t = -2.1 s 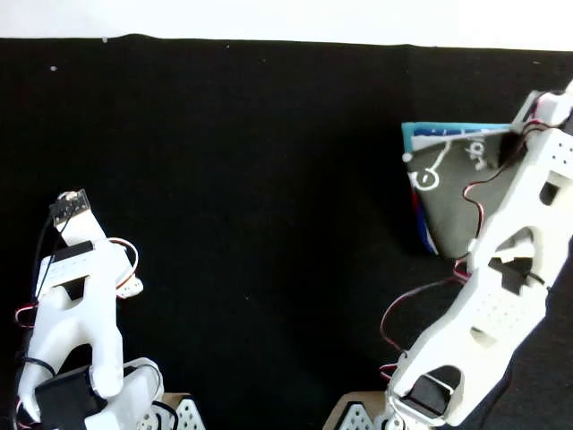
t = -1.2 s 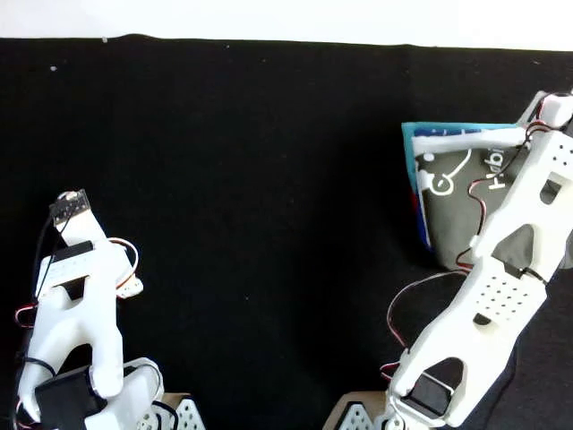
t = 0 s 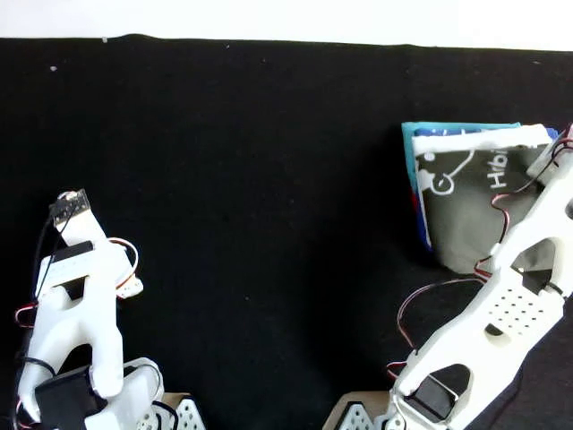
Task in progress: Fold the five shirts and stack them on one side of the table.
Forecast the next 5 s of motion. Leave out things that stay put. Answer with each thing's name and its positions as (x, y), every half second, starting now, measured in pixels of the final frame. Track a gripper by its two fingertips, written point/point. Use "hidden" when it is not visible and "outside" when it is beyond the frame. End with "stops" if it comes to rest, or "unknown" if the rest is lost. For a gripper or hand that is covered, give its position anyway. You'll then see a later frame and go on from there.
folded gray shirt with white print: (501, 201) (505, 196) (503, 196) (501, 197) (499, 195) (497, 186) (495, 191) (495, 192) (496, 187) stops
right gripper: (529, 174)/(555, 184) (526, 146)/(551, 159) (501, 155)/(528, 166) (477, 163)/(505, 172) (456, 169)/(485, 176) (450, 163)/(475, 168) (454, 153)/(476, 157) (482, 147)/(504, 153) (497, 155)/(519, 162) (497, 152)/(519, 160) (497, 142)/(519, 149)

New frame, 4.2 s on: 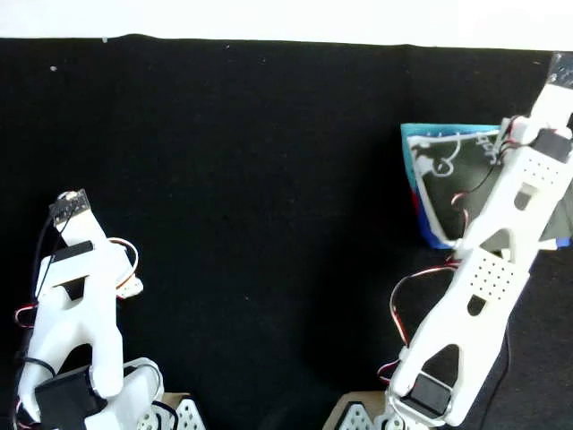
right gripper: (497, 159)/(519, 167) (497, 148)/(519, 156) (497, 138)/(519, 145) (497, 127)/(519, 133) (454, 156)/(477, 160) (428, 162)/(453, 165) (468, 158)/(492, 163) (511, 154)/(533, 163) (510, 156)/(532, 165) (534, 131)/(553, 140) (474, 193)/(492, 198)

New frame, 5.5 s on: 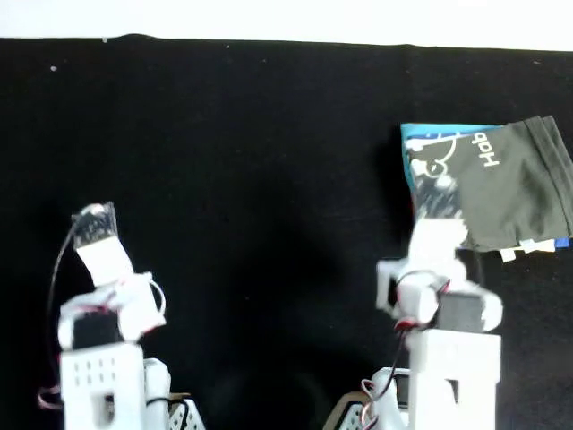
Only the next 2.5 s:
left gripper: (111, 265)/(120, 262) (129, 279)/(138, 276) (142, 290)/(151, 288) stops
right gripper: (415, 255)/(431, 257) (407, 276)/(420, 277) (398, 292)/(409, 293) (392, 292)/(402, 292) (399, 292)/(409, 294) (399, 292)/(409, 294)

